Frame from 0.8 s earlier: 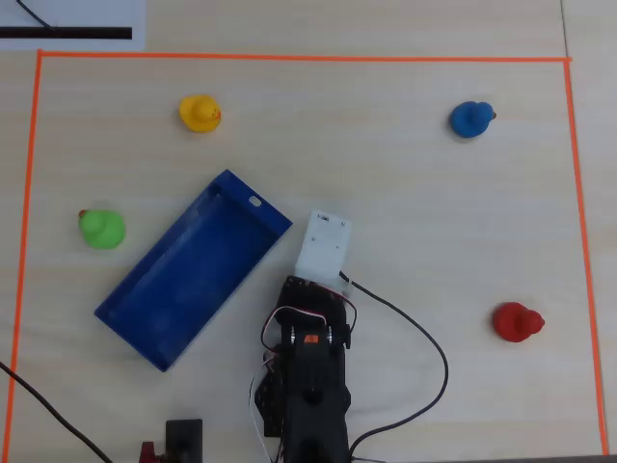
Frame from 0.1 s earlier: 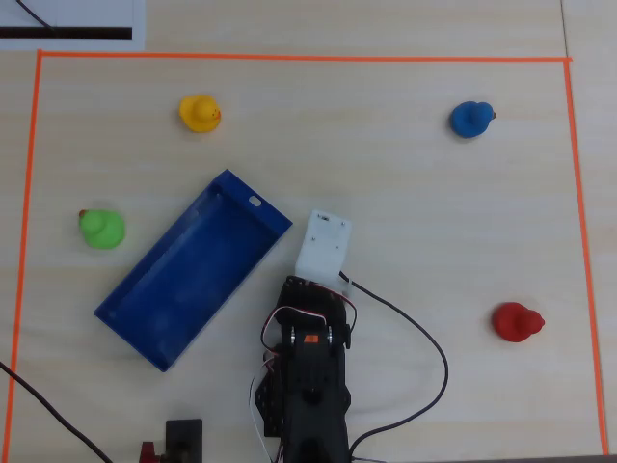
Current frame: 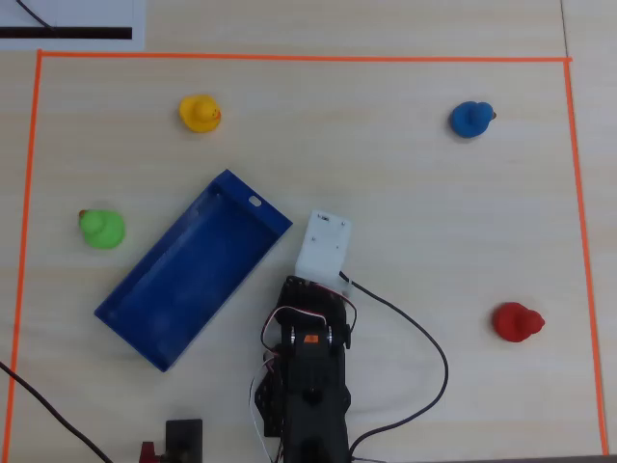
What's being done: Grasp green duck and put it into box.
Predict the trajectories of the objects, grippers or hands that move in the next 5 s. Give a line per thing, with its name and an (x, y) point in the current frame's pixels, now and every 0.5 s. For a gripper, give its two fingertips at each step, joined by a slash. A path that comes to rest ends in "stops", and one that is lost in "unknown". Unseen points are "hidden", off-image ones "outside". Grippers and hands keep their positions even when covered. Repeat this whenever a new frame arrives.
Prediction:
gripper: (308, 286)/(306, 285) (308, 286)/(306, 285) (308, 286)/(306, 285) (309, 261)/(300, 257) (200, 230)/(146, 220) (143, 225)/(85, 217) (116, 228)/(59, 223) (106, 237)/(50, 235) (110, 229)/(55, 226) (110, 218)/(56, 214) (115, 222)/(63, 218)

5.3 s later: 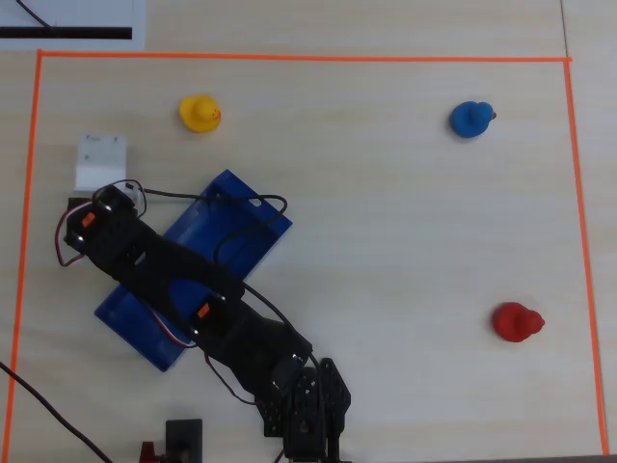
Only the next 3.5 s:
gripper: (115, 224)/(101, 223) (127, 187)/(117, 185) (189, 226)/(180, 224) (218, 258)/(196, 253) (280, 181)/(267, 176) (313, 202)/(313, 202) (308, 232)/(308, 232) (303, 285)/(303, 285)

